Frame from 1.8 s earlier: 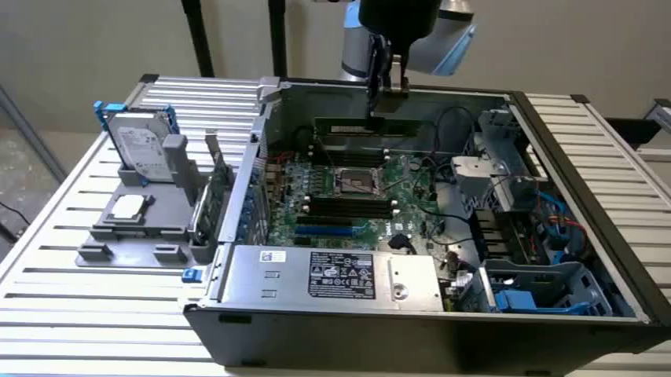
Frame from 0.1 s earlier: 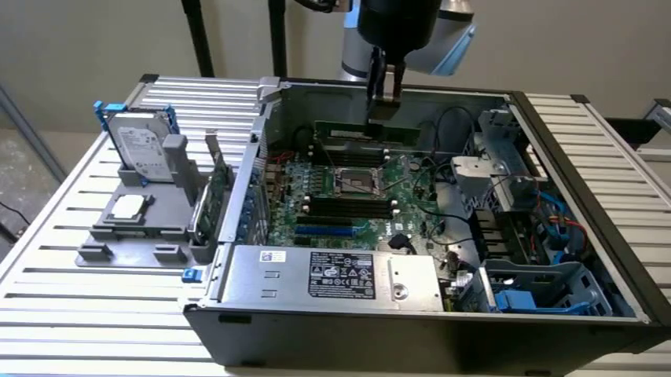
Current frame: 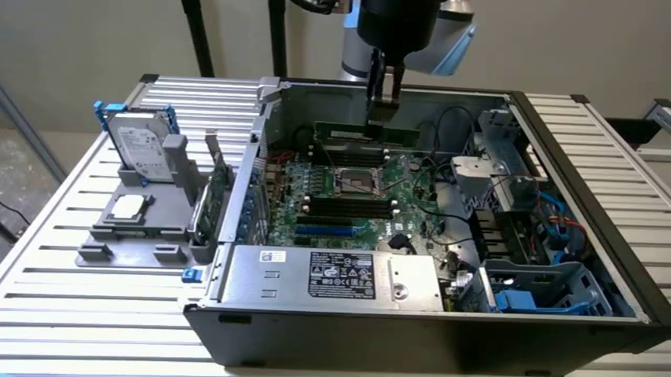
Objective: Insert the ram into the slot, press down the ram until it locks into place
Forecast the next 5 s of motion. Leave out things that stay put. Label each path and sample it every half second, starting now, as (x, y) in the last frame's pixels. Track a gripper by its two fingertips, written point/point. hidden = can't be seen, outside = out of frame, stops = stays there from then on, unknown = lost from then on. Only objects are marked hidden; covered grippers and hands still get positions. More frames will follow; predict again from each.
green RAM stick: (367, 134) (366, 139) (365, 145) (364, 150) (363, 155) (363, 160) (362, 165) (361, 170) (360, 175) (360, 179) (359, 183)
gripper: (371, 131)/(371, 133) (370, 137)/(370, 139) (369, 143)/(369, 144) (368, 148)/(368, 150) (367, 153)/(368, 155) (366, 158)/(367, 160) (366, 163)/(366, 165) (365, 168)/(365, 170) (364, 173)/(364, 175) (363, 178)/(363, 179) (362, 182)/(363, 184)

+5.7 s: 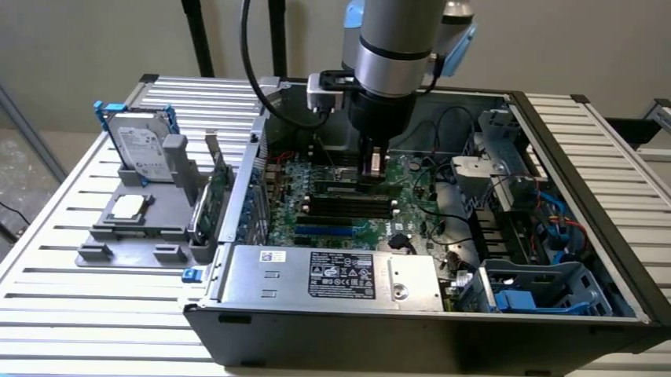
green RAM stick: (358, 190) (356, 193) (355, 197) (353, 200) stops
gripper: (361, 188)/(361, 190) (361, 193)/(361, 194) (359, 197)/(359, 198) (356, 200)/(356, 201) stops

